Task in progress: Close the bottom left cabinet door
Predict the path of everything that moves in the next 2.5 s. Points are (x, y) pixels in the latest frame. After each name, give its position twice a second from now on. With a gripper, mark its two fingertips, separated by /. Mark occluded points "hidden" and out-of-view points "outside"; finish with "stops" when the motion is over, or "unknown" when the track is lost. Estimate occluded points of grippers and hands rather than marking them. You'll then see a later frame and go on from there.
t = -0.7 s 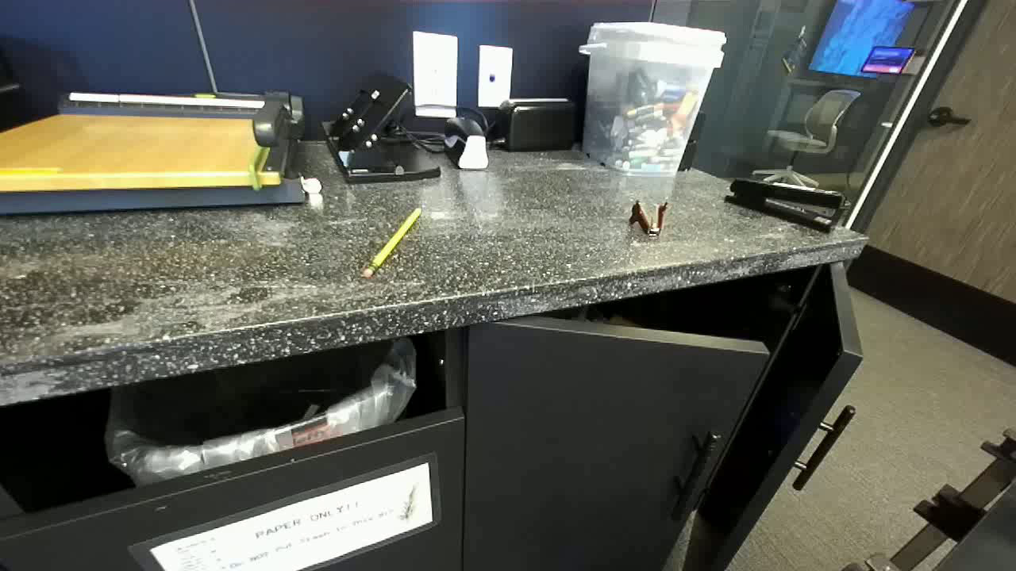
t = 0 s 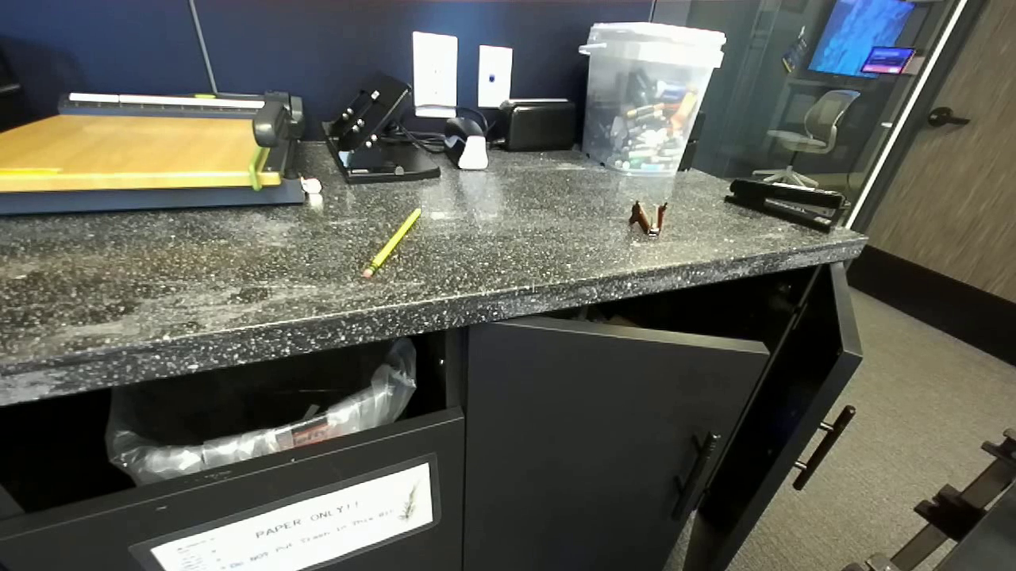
black cabinet door with bar handle: (595, 439) (595, 439) (595, 439) (593, 438) (579, 433) (564, 428)
black two-finger robot gripper: outside (870, 290)/(964, 301) (745, 347)/(844, 357) (668, 354)/(761, 365) (635, 343)/(722, 354) (618, 325)/(698, 335)

